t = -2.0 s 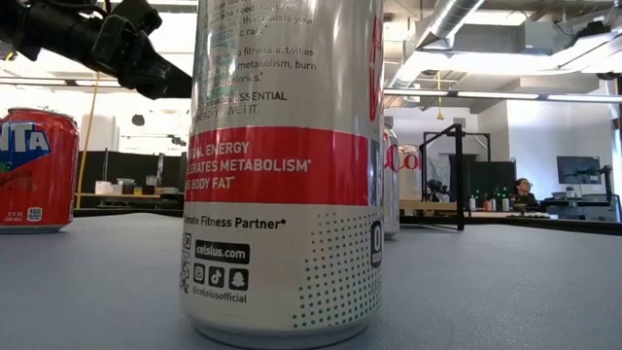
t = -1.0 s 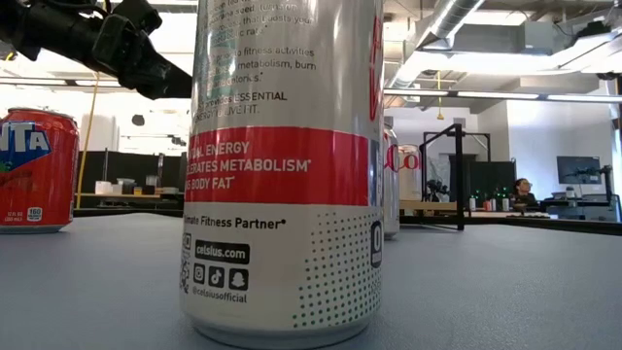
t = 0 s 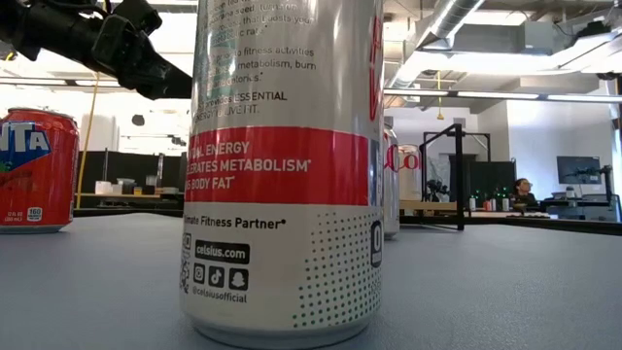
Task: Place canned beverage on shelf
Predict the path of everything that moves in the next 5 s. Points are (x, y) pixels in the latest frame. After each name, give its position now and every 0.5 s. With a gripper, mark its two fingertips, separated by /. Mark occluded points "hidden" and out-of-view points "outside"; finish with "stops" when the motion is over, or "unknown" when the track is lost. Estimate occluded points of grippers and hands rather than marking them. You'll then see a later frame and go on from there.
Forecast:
robot's right gripper: outside outside outside outside outside outside outside outside outside outside outside/(583, 54)

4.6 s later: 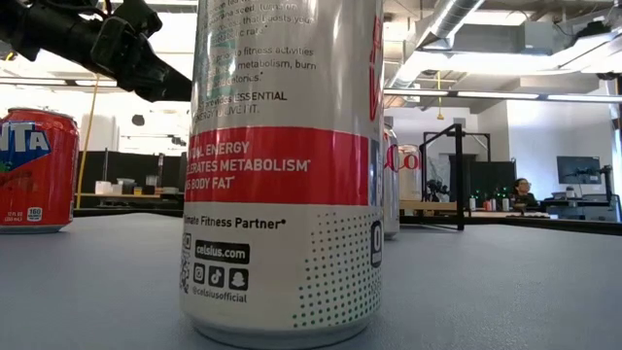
red Fanta can: hidden (509, 54) (485, 57) (445, 60) (400, 115) (400, 152) (398, 163) hidden hidden hidden hidden
robot's right gripper: outside (609, 23)/(555, 56) (512, 60)/(482, 76) (462, 56)/(449, 67) (406, 120)/(408, 122) (405, 156)/(410, 155) (400, 162)/(404, 160) (378, 140)/(383, 138) (401, 120)/(403, 121) (406, 130)/(406, 130) (398, 148)/(398, 148)

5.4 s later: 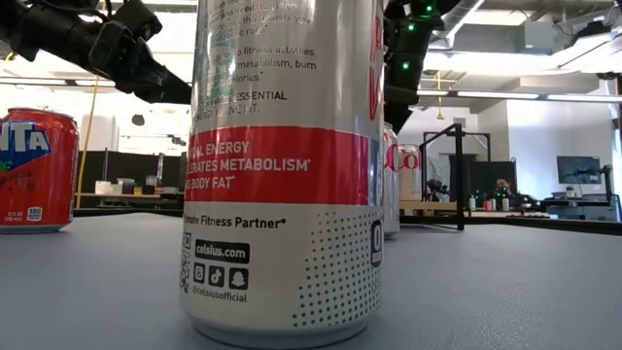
robot's right gripper: (385, 146)/(385, 146) (360, 135)/(360, 135) (364, 139)/(364, 139) (358, 136)/(358, 136) (353, 153)/(353, 153) (349, 150)/(349, 150) (351, 151)/(351, 151) (352, 152)/(352, 152) (388, 90)/(388, 90) (448, 14)/(448, 14) (375, 76)/(373, 81)

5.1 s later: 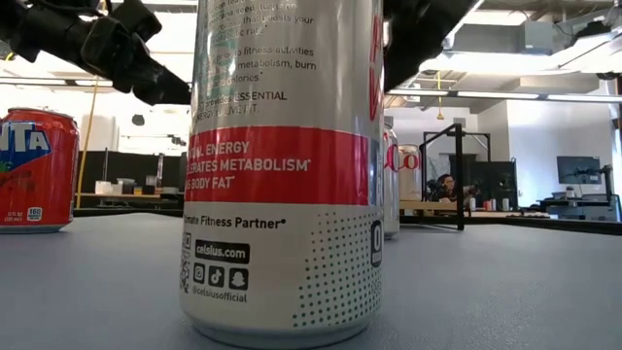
silver Diet Coke can: (368, 179) (368, 179) (368, 179) (402, 138) (407, 158) (406, 165) (402, 166) (402, 166) (402, 166) (410, 166) (410, 166)
robot's right gripper: (372, 93)/(369, 99) (372, 124)/(364, 133) (368, 168)/(359, 169) (401, 126)/(395, 129) (401, 147)/(405, 146) (399, 155)/(406, 155) (395, 132)/(404, 133) (382, 111)/(385, 113) (378, 135)/(378, 135) (388, 139)/(388, 139) (390, 117)/(390, 117)

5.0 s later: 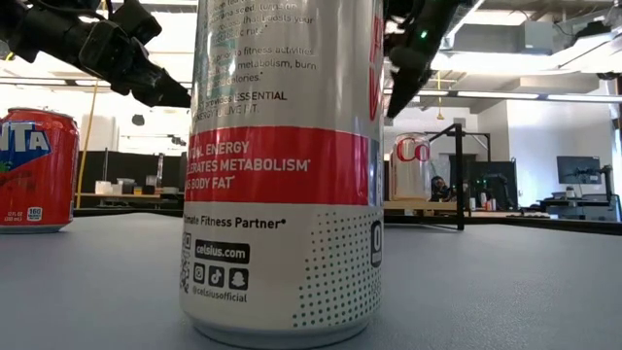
robot's left gripper: (197, 103)/(187, 92) (197, 103)/(187, 92) (197, 103)/(187, 92) (197, 103)/(187, 92) (197, 103)/(187, 92) (197, 103)/(187, 92) (193, 87)/(180, 66) (181, 50)/(163, 21) outside outside outside
robot's right gripper: (390, 117)/(390, 117) (409, 125)/(409, 125) (412, 141)/(412, 141) (411, 142)/(411, 142) (408, 142)/(408, 142) (410, 135)/(410, 135) (425, 79)/(425, 79) (445, 50)/(445, 50) (474, 62)/(474, 62) (485, 56)/(485, 56) (487, 64)/(487, 64)

